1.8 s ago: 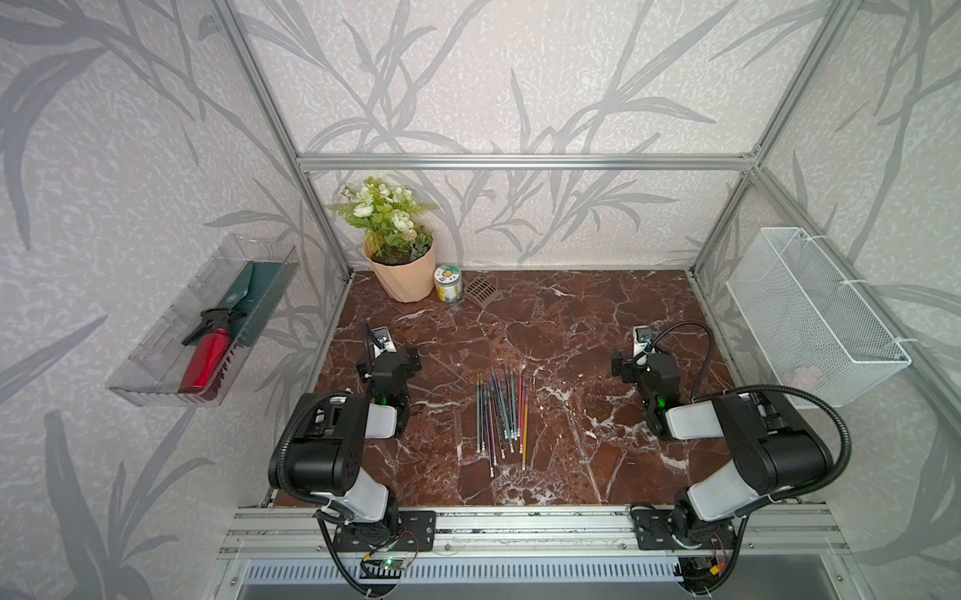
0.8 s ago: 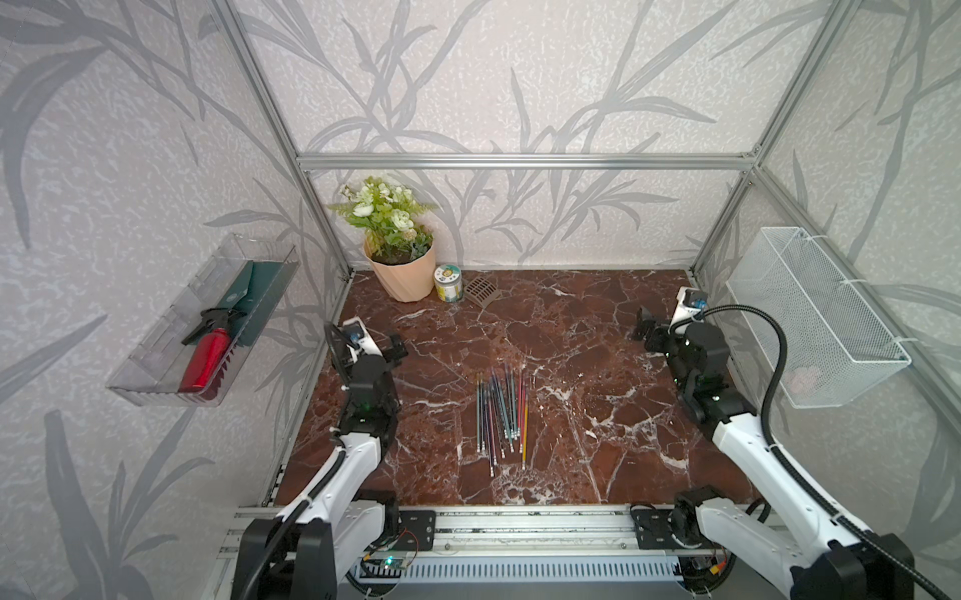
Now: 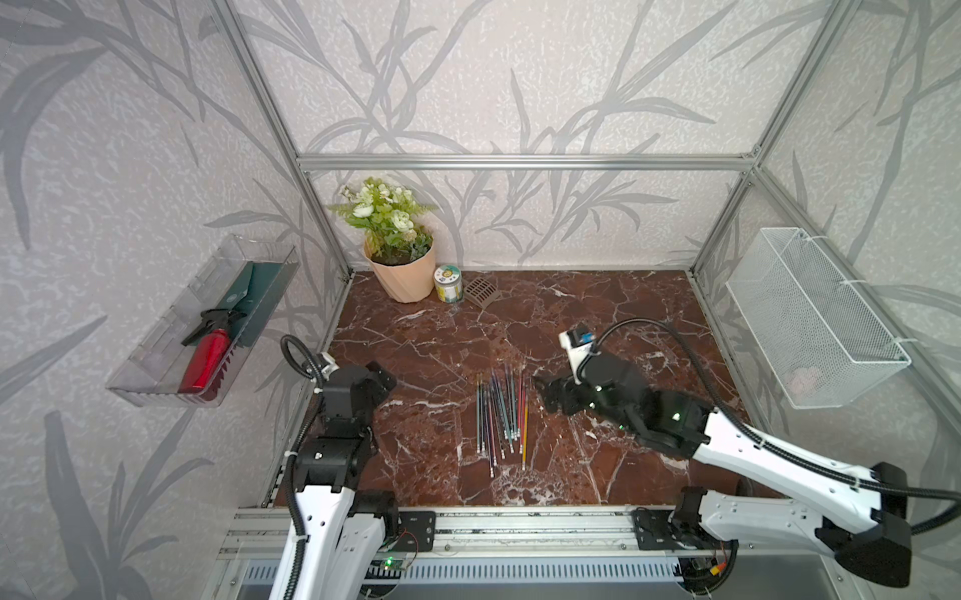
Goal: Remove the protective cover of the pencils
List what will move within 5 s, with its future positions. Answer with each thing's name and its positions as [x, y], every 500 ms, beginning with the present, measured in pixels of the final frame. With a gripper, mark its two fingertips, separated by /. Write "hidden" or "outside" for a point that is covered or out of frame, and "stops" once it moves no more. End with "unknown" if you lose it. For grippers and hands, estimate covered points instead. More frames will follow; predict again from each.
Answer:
left gripper: [366, 374]/[387, 375] [370, 386]/[389, 391] [375, 398]/[390, 406] stops
right gripper: [536, 382]/[551, 399] [499, 413]/[515, 425] [461, 444]/[479, 451] [456, 445]/[474, 450] [460, 443]/[477, 447] stops

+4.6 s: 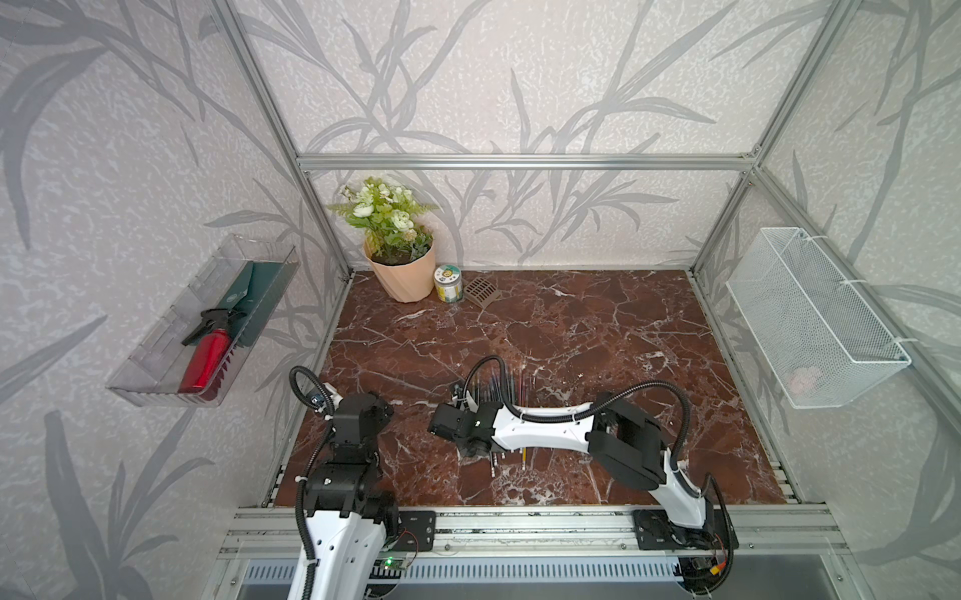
green pencil: [479, 414] [477, 414] [476, 414] [476, 414] [476, 414] [475, 413] [472, 412] [468, 409] [463, 407] stops
left gripper: [375, 400]/[390, 409] [375, 400]/[390, 409] [375, 400]/[390, 409] [375, 400]/[390, 409] [375, 401]/[390, 410] [375, 402]/[390, 411] [378, 399]/[393, 408] [390, 386]/[404, 396] [402, 373]/[416, 384] [414, 361]/[427, 372] [420, 362]/[432, 373]
right gripper: [467, 439]/[482, 442] [466, 439]/[480, 441] [466, 438]/[479, 439] [466, 438]/[479, 439] [468, 437]/[479, 438] [471, 434]/[478, 434] [471, 433]/[477, 433] [470, 431]/[476, 430] stops

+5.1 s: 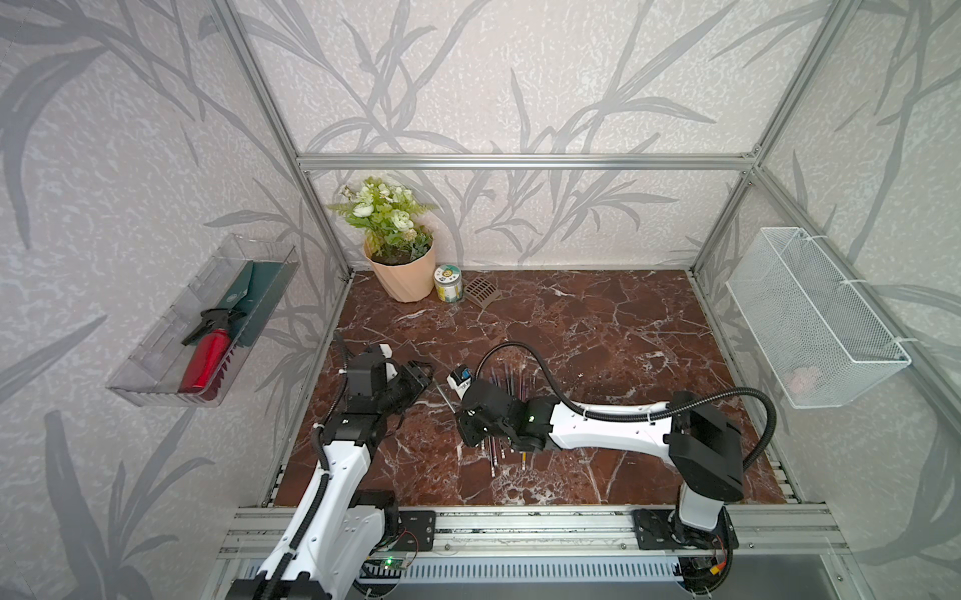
green pencil: [455, 409] [454, 412] [455, 414] [455, 415] [466, 430] [472, 426] [472, 430] [471, 437] stops

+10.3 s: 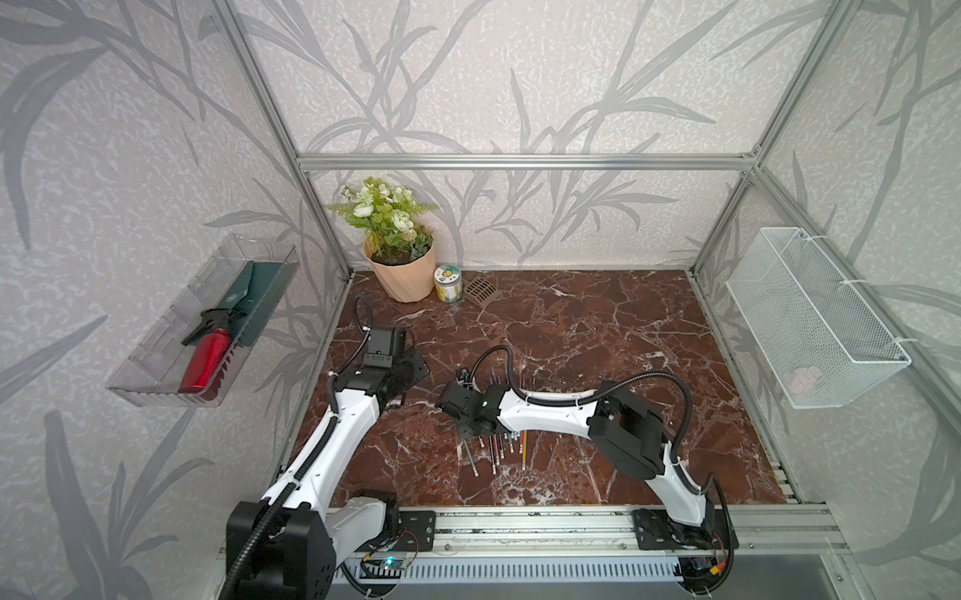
green pencil: [466, 441] [466, 441] [466, 441] [466, 441] [466, 441] [466, 441] [466, 441] [459, 443] [427, 452] [390, 459] [371, 459]
left gripper: [417, 375]/[426, 367] [432, 374]/[441, 364] [446, 372]/[455, 361] [444, 372]/[452, 363] [446, 371]/[449, 366] [446, 372]/[449, 367] [449, 376]/[452, 372] [448, 374]/[451, 370] [443, 364]/[447, 360] stops
right gripper: [475, 421]/[480, 420] [473, 421]/[479, 419] [471, 421]/[478, 418] [471, 420]/[478, 417] [470, 420]/[476, 417] [473, 424]/[479, 421] [477, 431]/[483, 428] [479, 437]/[485, 434] [480, 446]/[486, 443] stops

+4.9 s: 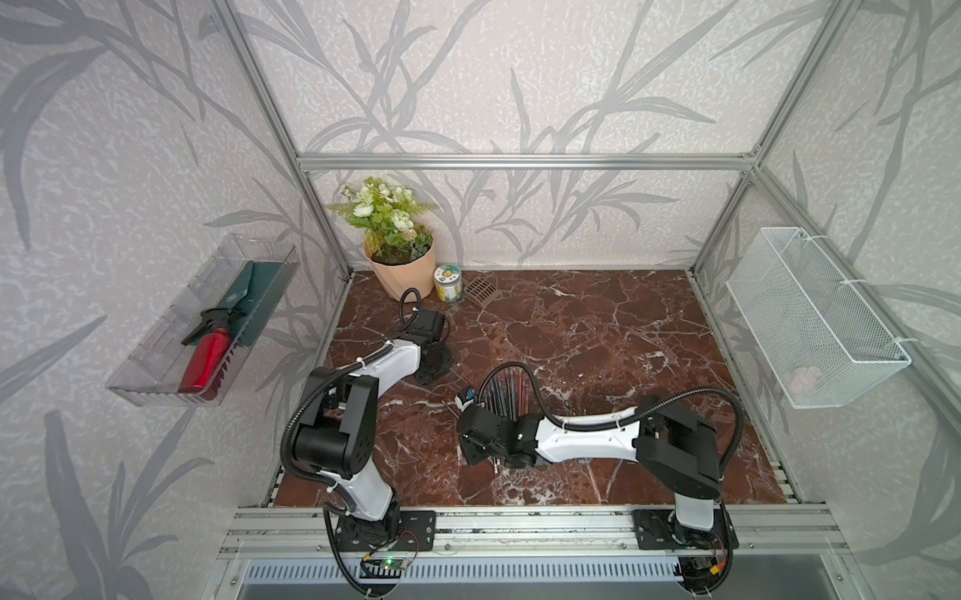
left gripper: [444, 366]/[449, 361] [443, 369]/[450, 364] [442, 371]/[451, 366] [439, 373]/[449, 366] [426, 369]/[437, 361] [403, 388]/[412, 379] stops
right gripper: [475, 447]/[480, 444] [473, 442]/[479, 439] [472, 436]/[478, 433] [471, 432]/[477, 429] [470, 429]/[476, 426] [470, 429]/[477, 426] [468, 429]/[480, 424] [475, 428]/[487, 423] stops

